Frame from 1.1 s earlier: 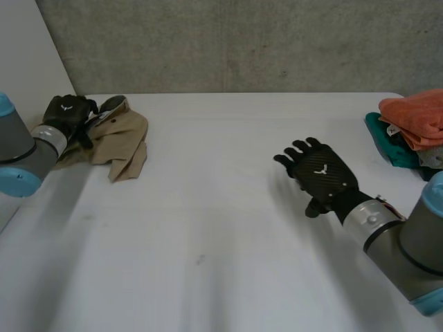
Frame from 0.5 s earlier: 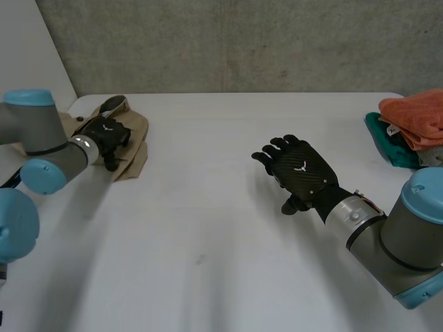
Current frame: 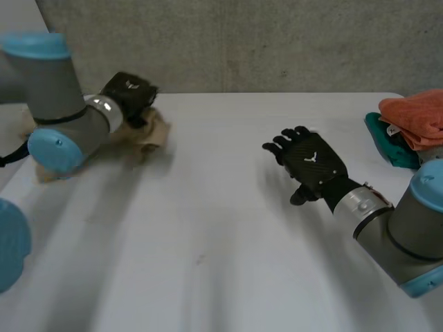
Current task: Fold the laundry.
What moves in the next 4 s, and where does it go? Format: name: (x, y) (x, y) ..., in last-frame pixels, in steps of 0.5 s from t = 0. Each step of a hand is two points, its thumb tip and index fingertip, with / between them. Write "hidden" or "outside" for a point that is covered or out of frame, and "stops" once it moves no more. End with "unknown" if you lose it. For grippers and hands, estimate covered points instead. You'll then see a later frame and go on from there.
khaki shorts: (104, 142) (199, 184) (199, 184) (203, 185) (211, 187) (230, 199) (231, 176) (231, 90) (221, 102)
left robot hand: (140, 126)/(151, 106) (252, 200)/(285, 141) (146, 153)/(166, 99) (170, 180)/(191, 138) (262, 221)/(292, 190) (197, 174)/(230, 110) (185, 151)/(211, 109) (156, 32)/(164, 22) (154, 98)/(161, 80)
right robot hand: (293, 201)/(264, 146) (332, 163)/(320, 104) (292, 206)/(273, 149) (302, 198)/(285, 140) (354, 145)/(347, 85) (346, 163)/(323, 105) (323, 172)/(302, 132) (318, 40)/(313, 24) (296, 93)/(289, 69)

